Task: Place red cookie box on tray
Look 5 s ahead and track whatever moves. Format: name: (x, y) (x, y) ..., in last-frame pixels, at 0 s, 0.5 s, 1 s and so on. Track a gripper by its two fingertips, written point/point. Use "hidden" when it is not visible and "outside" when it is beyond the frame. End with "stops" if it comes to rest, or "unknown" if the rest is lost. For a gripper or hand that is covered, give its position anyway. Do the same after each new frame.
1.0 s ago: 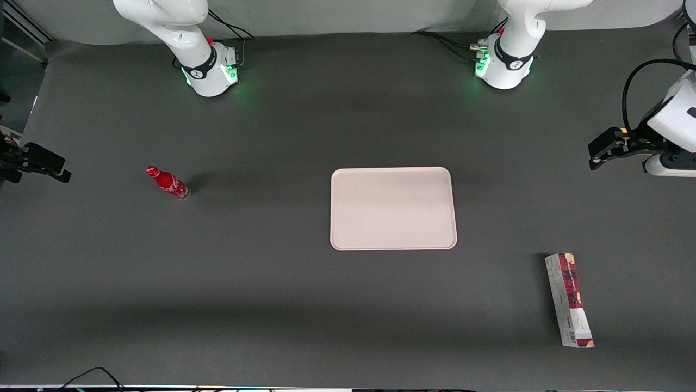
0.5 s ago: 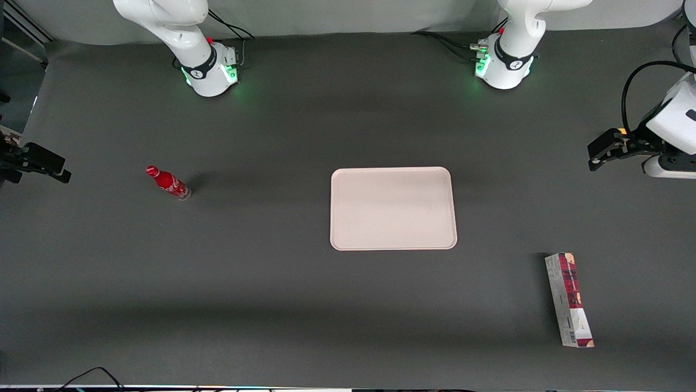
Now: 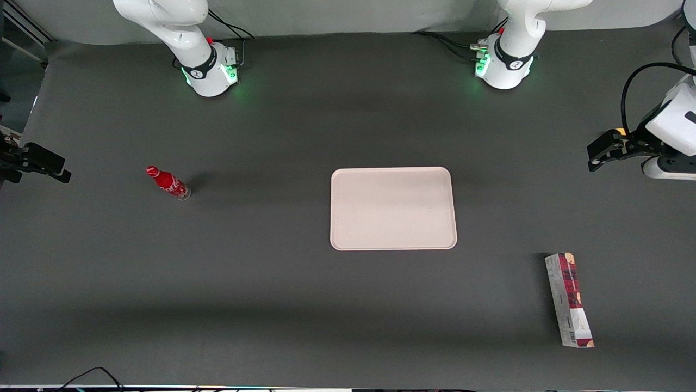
red cookie box: (569, 301) (569, 301) (569, 301) (569, 301) (569, 301) (569, 301) (569, 301) (575, 300) (584, 284) (610, 199) (568, 179)
gripper: (591, 168)/(639, 170) (590, 169)/(638, 171) (589, 200)/(638, 202) (576, 256)/(621, 261) (563, 286)/(602, 290) (545, 294)/(578, 298) (546, 297)/(572, 300) (566, 300)/(571, 301) (572, 284)/(578, 285) (597, 200)/(604, 201) (555, 177)/(562, 178)

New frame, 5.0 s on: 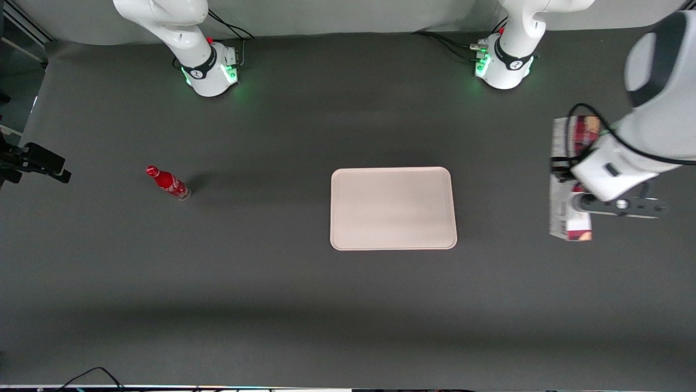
red cookie box: (573, 179) (495, 180) (443, 182) (432, 194) (433, 199) stops
gripper: (562, 178)/(569, 179) (469, 176)/(475, 176) (434, 180)/(439, 180) (426, 194)/(430, 194) (428, 198)/(433, 199) (427, 200)/(437, 202) (419, 204)/(447, 207) (451, 203)/(487, 207) (529, 167)/(578, 171) (575, 162)/(625, 163) (569, 161)/(615, 162)

